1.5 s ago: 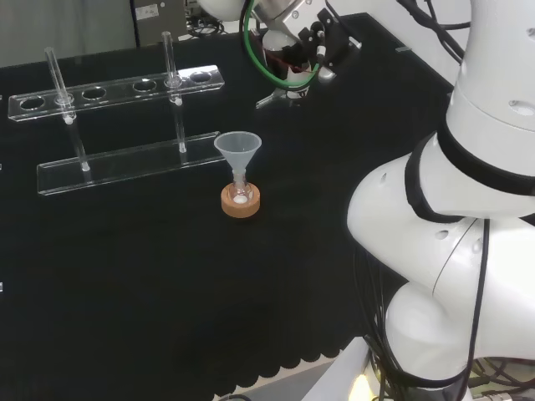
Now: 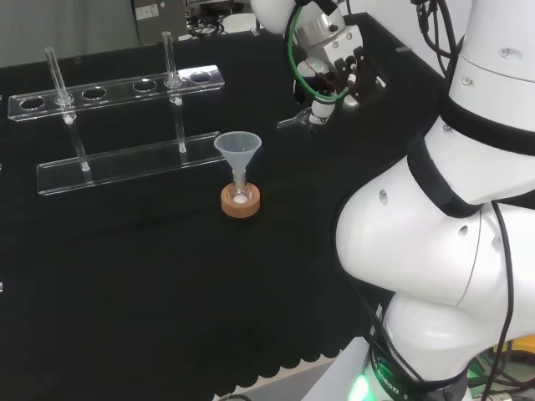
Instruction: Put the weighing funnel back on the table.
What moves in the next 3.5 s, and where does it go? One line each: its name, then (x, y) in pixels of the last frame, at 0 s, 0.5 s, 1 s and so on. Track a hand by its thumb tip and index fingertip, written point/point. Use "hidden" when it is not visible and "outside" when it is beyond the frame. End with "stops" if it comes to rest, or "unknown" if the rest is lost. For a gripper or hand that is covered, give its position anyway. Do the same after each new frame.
glass weighing funnel: (300, 119) (300, 133) (301, 147) (298, 155) (296, 160) (295, 161) (297, 165) (294, 159)
robot hand: (316, 120)/(308, 107) (316, 135)/(308, 122) (315, 150)/(308, 136) (313, 159)/(306, 145) (310, 163)/(303, 149) (309, 165)/(303, 150) (311, 168)/(303, 154) (307, 159)/(298, 147)

